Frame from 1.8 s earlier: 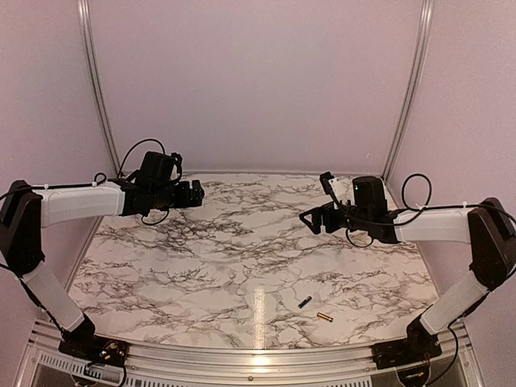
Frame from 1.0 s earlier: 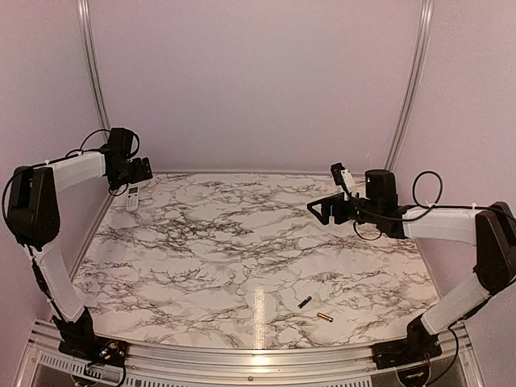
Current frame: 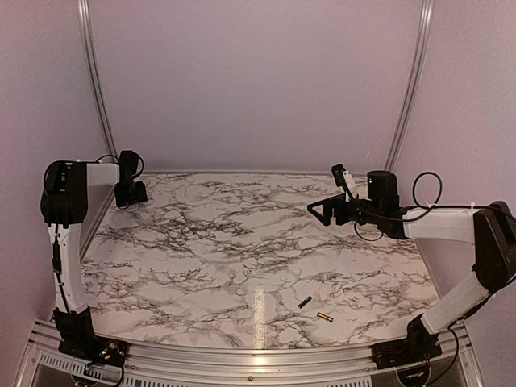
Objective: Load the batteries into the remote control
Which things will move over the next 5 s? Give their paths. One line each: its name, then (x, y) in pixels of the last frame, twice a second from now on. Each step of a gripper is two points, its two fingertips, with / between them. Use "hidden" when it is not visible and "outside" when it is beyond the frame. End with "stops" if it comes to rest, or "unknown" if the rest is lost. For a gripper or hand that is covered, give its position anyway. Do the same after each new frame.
white remote control: (132, 199) (132, 199) (173, 202) (230, 209) (253, 224) (264, 227) (265, 222) (265, 220) (265, 217) stops
robot's left gripper: (125, 203)/(141, 200) (129, 205)/(140, 202) (183, 208)/(196, 208) (219, 218)/(228, 222) (245, 236)/(246, 245) (249, 235)/(252, 246) (250, 230)/(253, 241) (250, 229)/(253, 241) (233, 212)/(249, 236) (234, 211)/(252, 234) (243, 215)/(254, 232)
robot's right gripper: (309, 208)/(327, 202) (309, 208)/(327, 202) (305, 209)/(321, 204) (302, 208)/(312, 199) (291, 225)/(286, 207) (281, 226)/(273, 211) (273, 226)/(268, 218) (270, 222)/(267, 216) (268, 212)/(268, 209) (270, 209)/(273, 210) (270, 209)/(273, 210)

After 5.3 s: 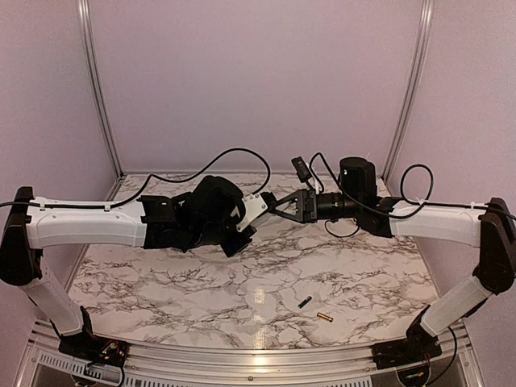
white remote control: (264, 215) (258, 209) (254, 189) (254, 186) (257, 190) (258, 196) (259, 203) (271, 229) (268, 250) (260, 252) (259, 251)
white battery cover: hidden (251, 218) (248, 204) (249, 202) (252, 206) (254, 212) (256, 220) (268, 244) (268, 262) hidden hidden
robot's left gripper: (248, 222)/(253, 231) (246, 223)/(251, 229) (252, 210)/(255, 214) (257, 209)/(258, 213) (259, 212)/(261, 216) (261, 216)/(263, 220) (250, 206)/(260, 222) (226, 206)/(244, 237) (243, 246)/(250, 274) (254, 263)/(255, 282) (256, 263)/(257, 279)
robot's right gripper: (270, 209)/(273, 211) (277, 200)/(282, 197) (288, 189)/(284, 174) (268, 184)/(261, 174) (259, 183)/(253, 176) (254, 182)/(251, 179) (253, 189)/(252, 188) (264, 216)/(265, 217) (260, 238)/(262, 240) (252, 243)/(254, 245) (251, 242)/(253, 244)

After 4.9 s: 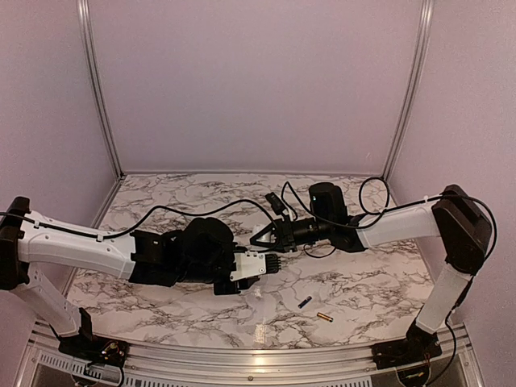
white remote control: (259, 252) (258, 251) (256, 252) (258, 252) (260, 253) (265, 252) (267, 252) (268, 252) (269, 252) (273, 251) (289, 253)
white battery cover: hidden hidden hidden hidden hidden hidden (264, 261) (264, 261) (263, 259) (259, 258) (241, 262)
robot's left gripper: (256, 263)/(258, 279) (255, 262)/(256, 275) (253, 261)/(254, 274) (254, 259)/(255, 273) (252, 262)/(253, 276) (247, 251)/(253, 279) (249, 228)/(266, 246) (256, 242)/(273, 255) (258, 252)/(268, 260) (262, 255)/(262, 255) (242, 260)/(242, 260)
robot's right gripper: (251, 242)/(253, 244) (251, 242)/(252, 243) (249, 242)/(251, 244) (250, 242)/(252, 245) (254, 242)/(256, 245) (261, 242)/(263, 245) (264, 237)/(265, 241) (264, 236)/(266, 239) (264, 236)/(266, 239) (267, 235)/(269, 239) (286, 240)/(288, 243)

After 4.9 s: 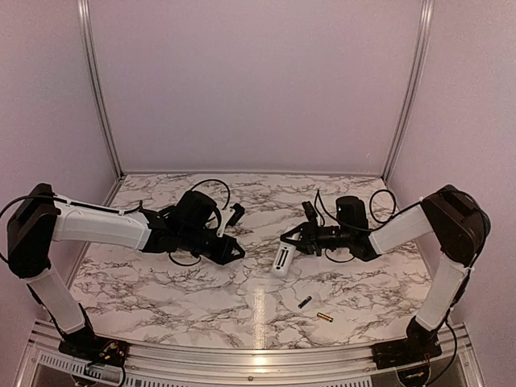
white remote control: (285, 254) (299, 251) (311, 250) (316, 252) (329, 255) (344, 256) (344, 256) (344, 256) (332, 258) (309, 267) (292, 276)
white battery cover: (241, 257) (241, 275) (240, 288) (240, 288) (240, 288) (240, 288) (240, 288) hidden hidden hidden hidden
dark blue battery: (305, 302) (305, 302) (305, 302) (305, 302) (305, 302) (305, 302) (305, 302) hidden (266, 289) (272, 283) (278, 283)
robot's left gripper: (244, 255)/(244, 255) (246, 276)/(247, 276) (241, 277)/(248, 280) (239, 257)/(252, 264) (289, 274)/(297, 282) (298, 294)/(305, 303) (302, 296)/(308, 304) (295, 301)/(296, 303) (259, 295)/(260, 298) (262, 280)/(264, 283) (275, 295)/(277, 296)
robot's right gripper: (282, 238)/(284, 241) (298, 238)/(299, 240) (307, 234)/(308, 236) (310, 238)/(311, 239) (332, 234)/(334, 236) (343, 240)/(345, 243) (343, 240)/(345, 243) (342, 241)/(344, 244) (333, 242)/(335, 245) (305, 247)/(307, 249) (285, 264)/(288, 268)

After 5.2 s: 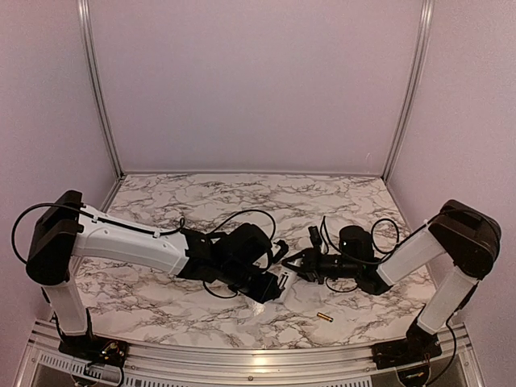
white remote control: (286, 279) (284, 280) (284, 281) (283, 281) (281, 281) (280, 283) (279, 284) (277, 282) stops
robot's left gripper: (276, 293)/(278, 294) (272, 285)/(275, 286) (273, 284)/(275, 285) (271, 282)/(277, 283) (267, 276)/(282, 281) (247, 260)/(264, 273) (252, 271)/(263, 297) (260, 281)/(269, 304) (265, 284)/(273, 301) (267, 289)/(272, 299) (267, 291)/(271, 296)
robot's right gripper: (283, 263)/(285, 266) (282, 262)/(284, 265) (280, 264)/(282, 268) (280, 264)/(282, 268) (279, 263)/(280, 267) (276, 266)/(278, 270) (275, 265)/(276, 269) (272, 265)/(273, 268) stops

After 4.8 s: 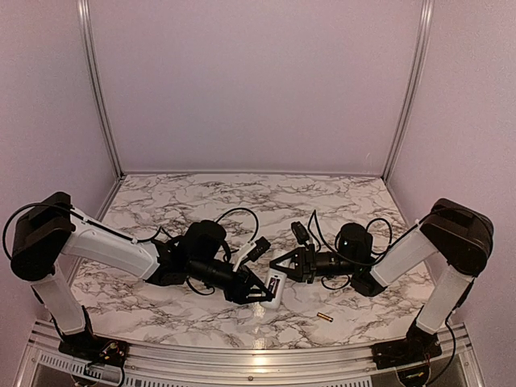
white remote control: (276, 282) (275, 279) (279, 281) (283, 283) (284, 283) (284, 282) (289, 277) (293, 277) (294, 275) (294, 273) (288, 276)
dark blue battery: (272, 287) (271, 285) (274, 286) (277, 287) (278, 287) (279, 286) hidden hidden hidden hidden (232, 277)
robot's left gripper: (267, 290)/(271, 296) (267, 287)/(273, 295) (257, 262)/(270, 271) (267, 269)/(278, 276) (273, 278)/(281, 283) (276, 279)/(281, 282) (276, 277)/(279, 278) (225, 284)/(227, 285) (211, 286)/(218, 290) (207, 289)/(210, 291) (226, 281)/(228, 282)
robot's right gripper: (270, 265)/(271, 268) (270, 264)/(271, 266) (274, 263)/(276, 265) (279, 265)/(282, 267) (279, 264)/(282, 267) (280, 263)/(284, 266) (284, 260)/(287, 263) (291, 259)/(294, 262) (291, 258)/(294, 260) (291, 256)/(294, 258) (284, 258)/(286, 260)

